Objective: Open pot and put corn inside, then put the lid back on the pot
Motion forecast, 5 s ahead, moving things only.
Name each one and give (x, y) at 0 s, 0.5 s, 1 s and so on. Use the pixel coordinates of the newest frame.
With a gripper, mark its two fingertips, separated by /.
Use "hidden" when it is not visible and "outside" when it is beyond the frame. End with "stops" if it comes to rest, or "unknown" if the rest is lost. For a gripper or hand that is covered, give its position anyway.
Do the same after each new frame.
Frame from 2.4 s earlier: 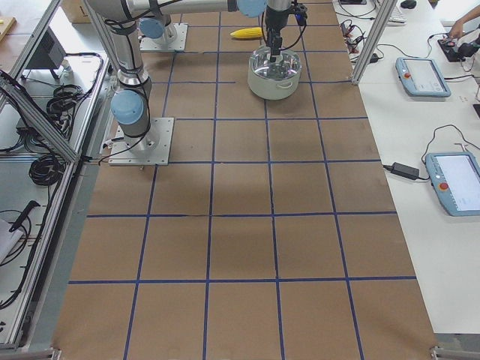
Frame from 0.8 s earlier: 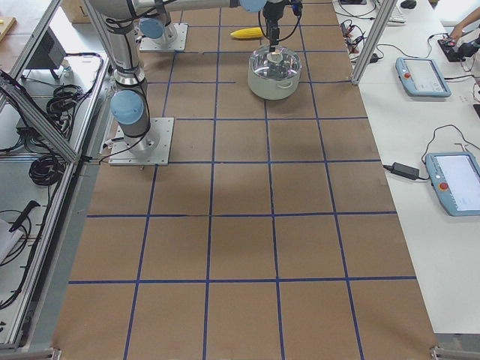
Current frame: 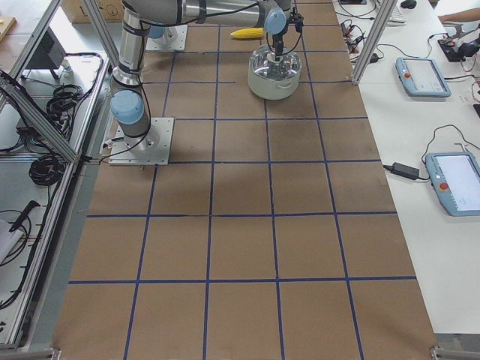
glass pot lid: (275, 63) (276, 61) (276, 60) (279, 53) (277, 60) (274, 69) (273, 74) stops
robot's left gripper: outside outside outside outside outside outside outside/(258, 8) (258, 10)/(259, 19) (253, 17)/(255, 26) (251, 24)/(254, 33) (254, 28)/(256, 36)
robot's right gripper: (274, 48)/(277, 61) (275, 52)/(278, 63) (276, 53)/(277, 60) (279, 44)/(280, 51) (282, 49)/(284, 56) (277, 54)/(279, 63) (274, 65)/(275, 73) stops

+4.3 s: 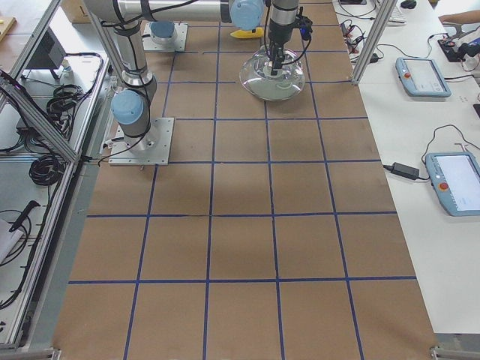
yellow corn cob: (247, 33) (247, 32) (248, 31) hidden hidden (263, 27) (267, 36) (272, 49) (276, 60) (278, 67) (279, 71)
robot's left gripper: (251, 22)/(254, 31) (253, 27)/(256, 35) (255, 29)/(257, 35) (259, 21)/(260, 23) (265, 7)/(267, 9) (275, 18)/(276, 21) (287, 37)/(288, 40) (288, 48)/(289, 51) (286, 57)/(288, 60) (285, 56)/(289, 62) (285, 56)/(289, 64)

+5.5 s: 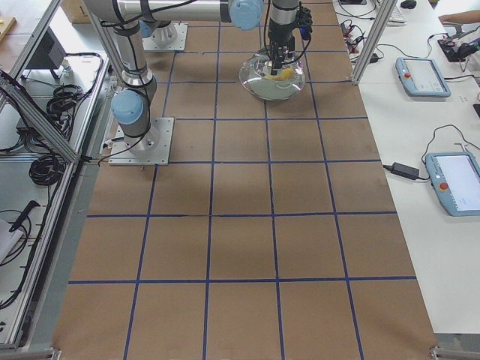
glass pot lid: (271, 76) (274, 70) (275, 60) (275, 57) (275, 59) (276, 60) stops
robot's left gripper: (286, 46)/(291, 57) (291, 26)/(293, 36) outside/(282, 8) outside/(271, 6) outside/(264, 4) outside/(261, 5) outside/(261, 5) outside/(261, 1) outside outside outside
robot's right gripper: (272, 66)/(274, 74) (274, 59)/(276, 67) (277, 48)/(279, 55) (274, 43)/(275, 50) (275, 49)/(276, 55) (276, 51)/(277, 57) (277, 52)/(277, 59) (276, 53)/(277, 59) (276, 54)/(276, 60) (276, 49)/(277, 61) (275, 48)/(278, 60)

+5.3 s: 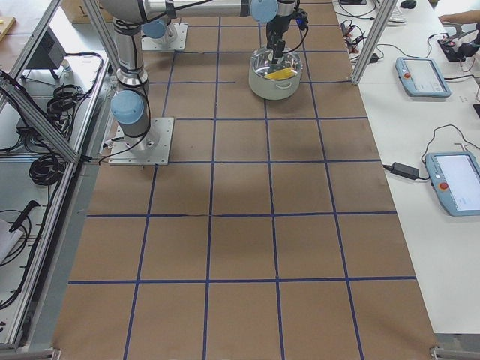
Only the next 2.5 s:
robot's right gripper: (271, 49)/(275, 63) (255, 44)/(263, 59) (255, 44)/(259, 59) stops

